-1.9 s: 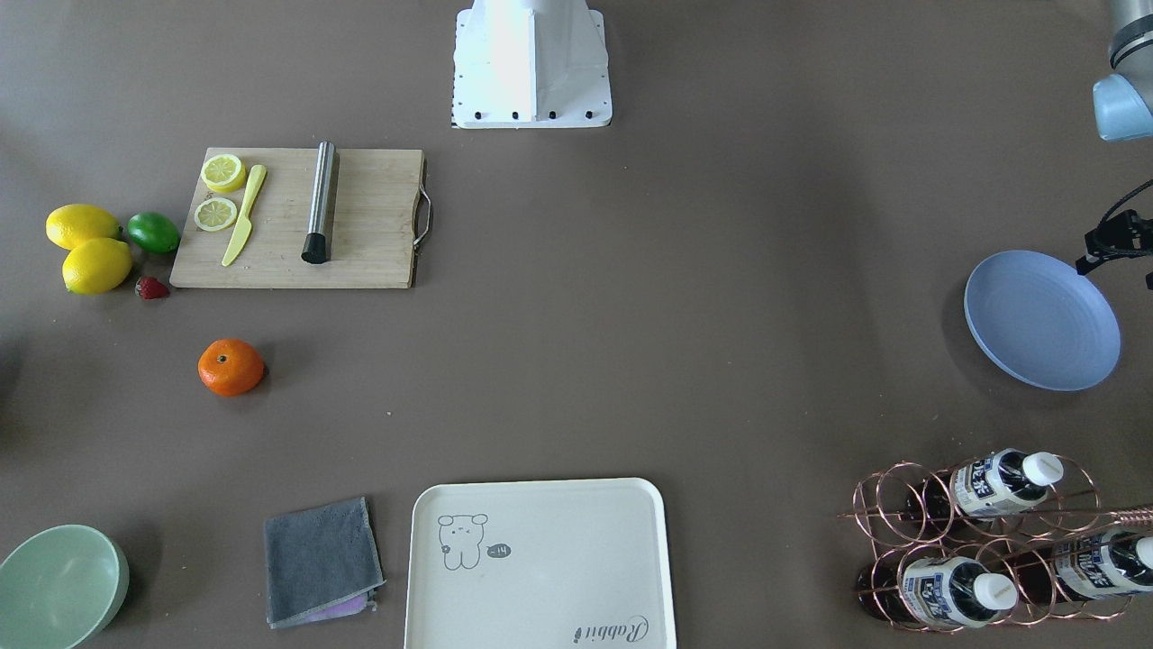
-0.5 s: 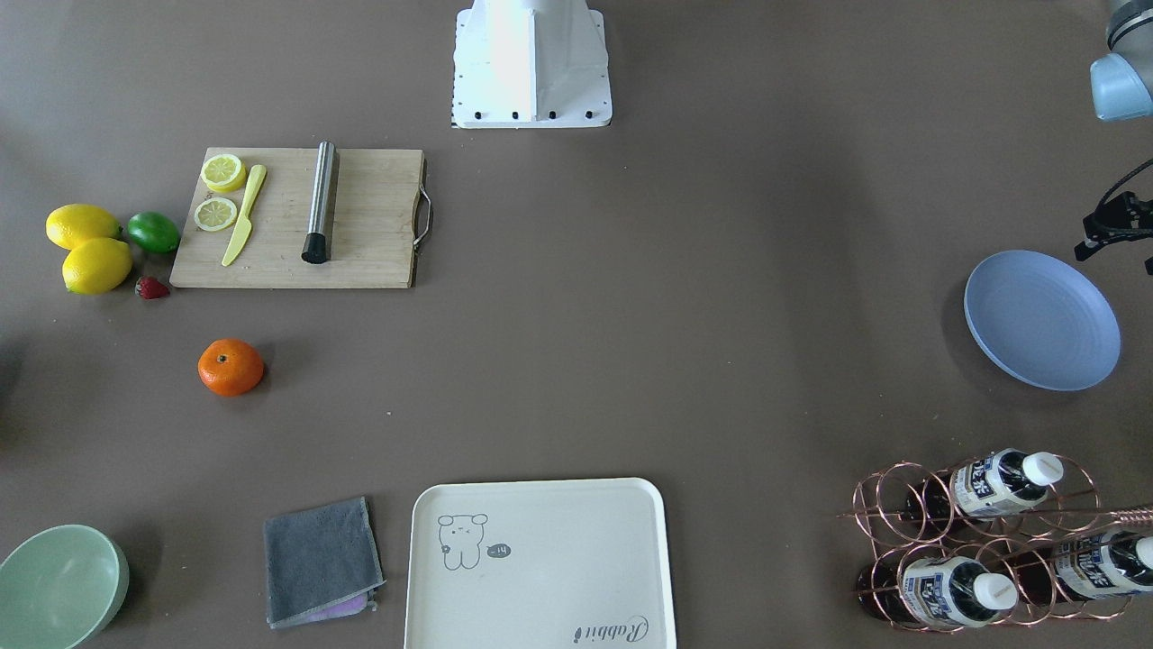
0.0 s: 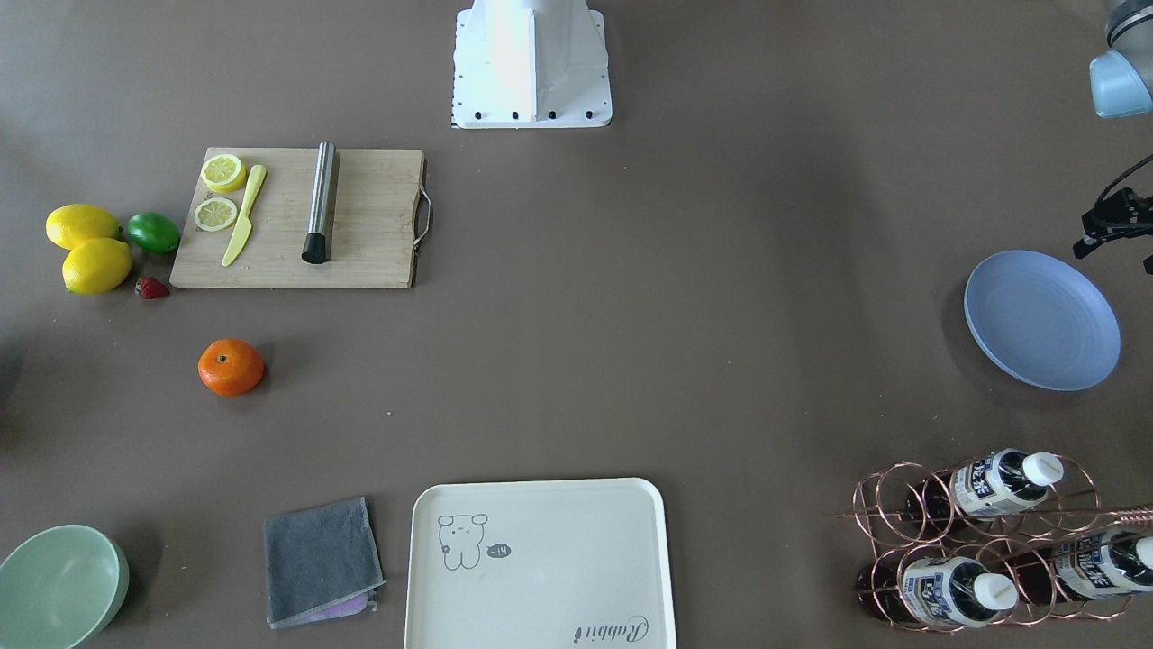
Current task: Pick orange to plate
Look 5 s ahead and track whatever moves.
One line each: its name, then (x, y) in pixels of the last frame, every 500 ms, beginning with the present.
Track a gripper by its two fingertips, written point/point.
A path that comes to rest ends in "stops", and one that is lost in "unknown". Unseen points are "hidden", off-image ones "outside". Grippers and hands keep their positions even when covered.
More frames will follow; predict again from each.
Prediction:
blue plate: (1041, 319) (1041, 319) (1041, 319) (1041, 319) (1024, 324) (999, 330) (975, 337) (797, 337) (644, 317) (547, 288) (538, 282)
orange: (231, 368) (231, 368) (231, 368) (231, 368) (231, 368) (231, 368) (231, 368) (231, 368) (231, 368) (231, 368) (271, 364)
robot's left gripper: (1142, 269)/(1076, 254) (1142, 269)/(1076, 254) (1147, 316)/(1085, 303) (1138, 335)/(1081, 323) (1130, 332)/(1084, 323) (1092, 330)/(1085, 329) (1010, 336)/(1008, 336) (802, 330)/(799, 330) (664, 299)/(662, 299) (621, 281)/(618, 281) (606, 273)/(603, 273)
robot's right gripper: outside outside outside outside outside outside (63, 329)/outside (160, 343)/(89, 357) (234, 348)/(164, 361) (255, 352)/(187, 365) (259, 357)/(194, 368)

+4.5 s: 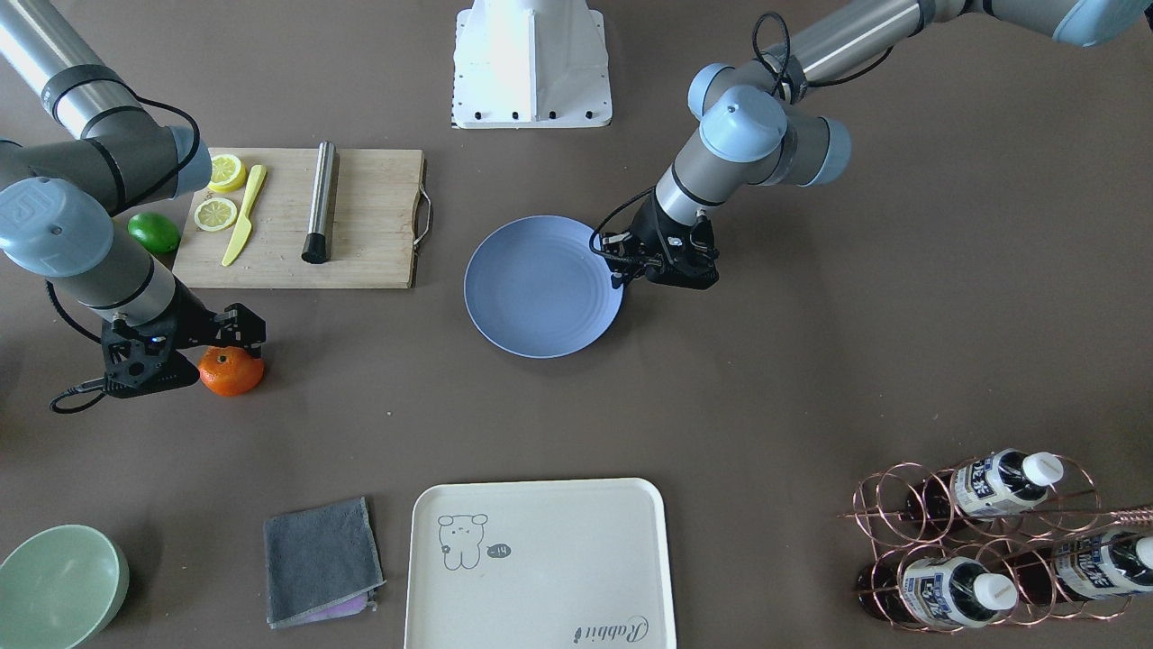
orange: (231, 368) (272, 364) (314, 360) (350, 351) (414, 321) (477, 291) (524, 269) stops
robot's left gripper: (620, 281)/(618, 281) (605, 273)/(603, 272) (631, 281)/(606, 277) (746, 296)/(692, 284) (808, 304)/(753, 290) (811, 304)/(756, 291) (808, 305)/(753, 291) (894, 313)/(837, 299) (1037, 304)/(977, 289) (1139, 293)/(1076, 275) outside/(1115, 271)
robot's right gripper: (255, 352)/(187, 365) (259, 357)/(194, 368) (299, 364)/(246, 373) (453, 322)/(403, 327) (552, 276)/(504, 279) (551, 272)/(504, 275) (557, 269)/(498, 273) (456, 277)/(393, 282) (202, 302)/(130, 315) outside outside

